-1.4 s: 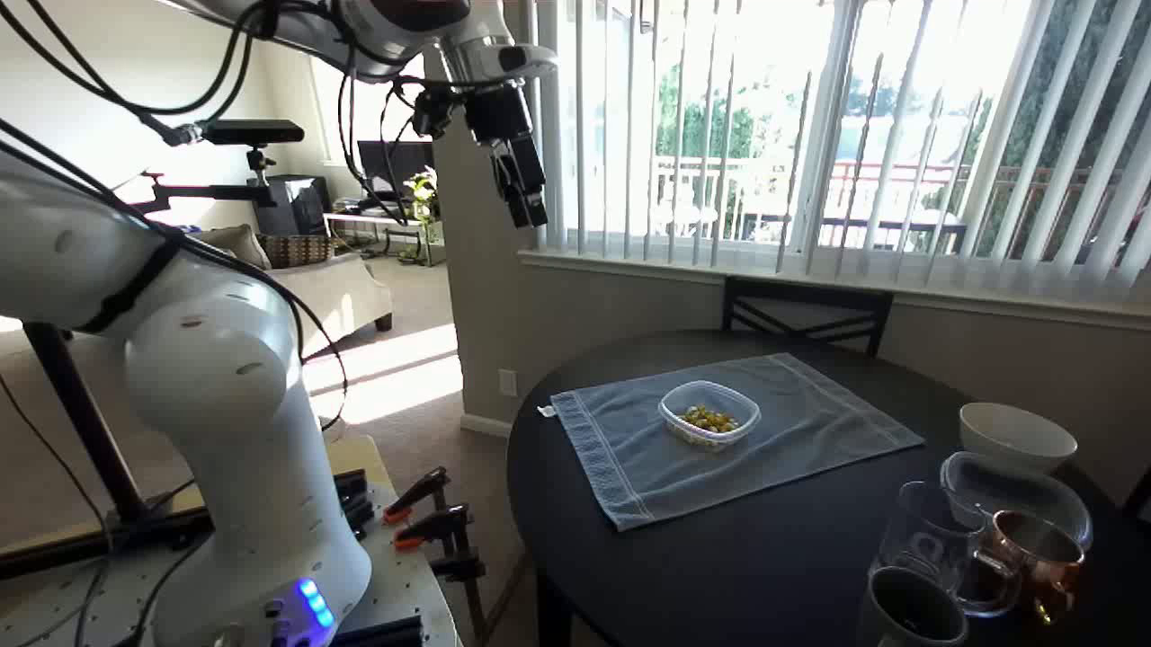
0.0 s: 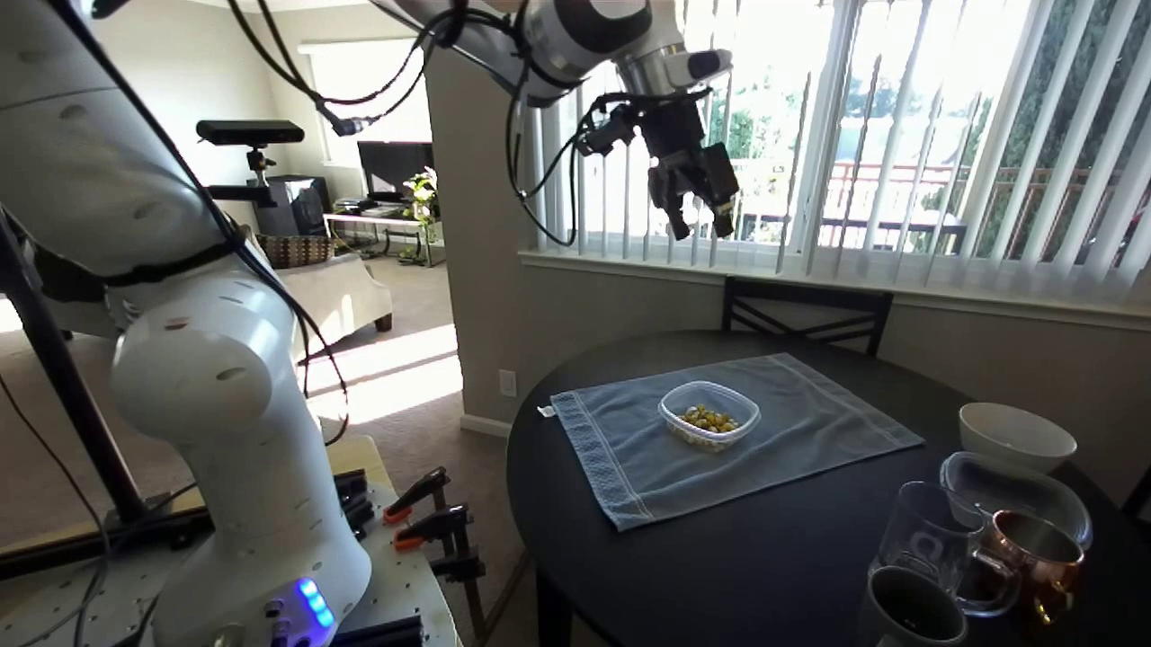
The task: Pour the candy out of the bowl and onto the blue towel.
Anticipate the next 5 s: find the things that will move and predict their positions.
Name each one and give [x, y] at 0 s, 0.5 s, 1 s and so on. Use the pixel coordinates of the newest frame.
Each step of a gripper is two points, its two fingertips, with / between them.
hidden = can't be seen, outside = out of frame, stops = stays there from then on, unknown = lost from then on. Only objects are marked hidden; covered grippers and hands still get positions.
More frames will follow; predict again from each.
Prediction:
clear plastic bowl: [709, 415] [709, 415] [709, 415] [709, 415] [709, 415] [709, 415] [709, 415] [709, 415] [714, 413] [729, 415] [739, 416]
gold wrapped candy: [709, 422] [709, 422] [709, 422] [709, 422] [709, 422] [709, 422] [709, 422] [709, 422] [715, 421] [731, 424] [743, 427]
gripper: [725, 236]/[687, 239] [770, 283]/[723, 278] [775, 287]/[728, 281] [778, 290]/[730, 284] [842, 399]/[789, 379] [818, 399]/[768, 381] [809, 440]/[761, 417] [780, 424]/[736, 402] [781, 454]/[738, 428] [780, 464]/[757, 450] [779, 447]/[772, 443]

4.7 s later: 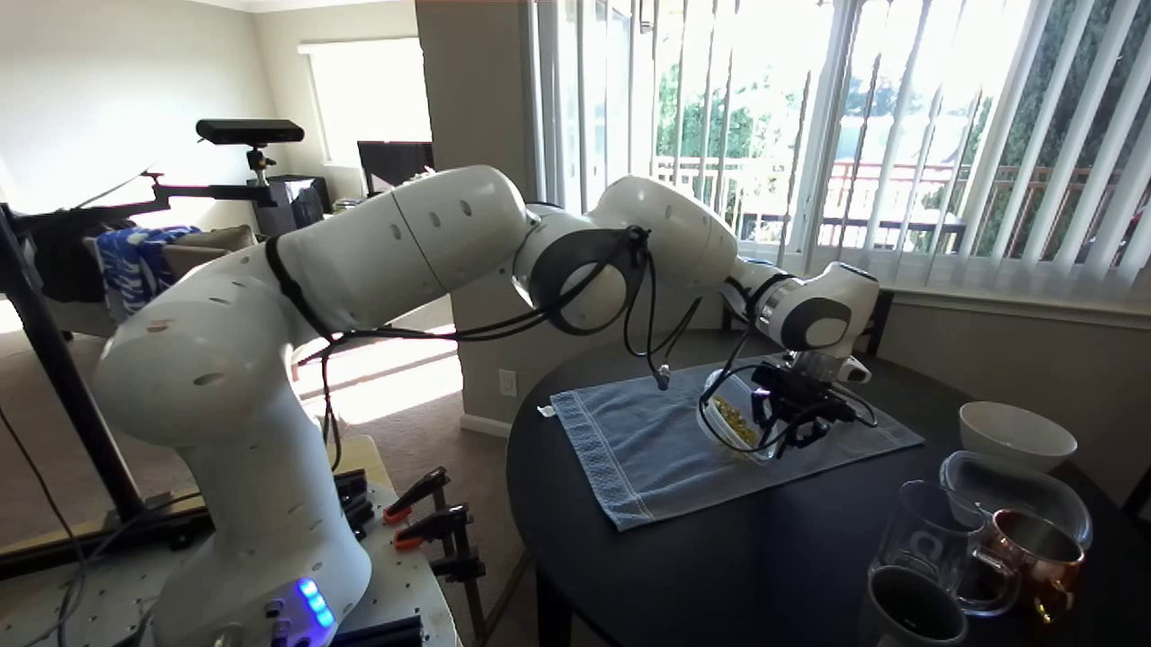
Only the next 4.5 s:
clear plastic bowl: [736, 417] [743, 418] [773, 424] [829, 430] [862, 423] [861, 407] [840, 392] [819, 379] [810, 378] [800, 376]
gold wrapped candy: [737, 426] [748, 428] [773, 436] [821, 447] [852, 447] [849, 435] [830, 419] [811, 405] [786, 421] [760, 437]
gripper: [779, 459]/[763, 449] [781, 441]/[777, 439] [818, 428]/[814, 427] [865, 411]/[861, 411] [894, 387]/[890, 389] [891, 367]/[888, 370] [875, 353]/[871, 356] [840, 338]/[837, 341] [827, 375]/[824, 378] [803, 344]/[801, 347]

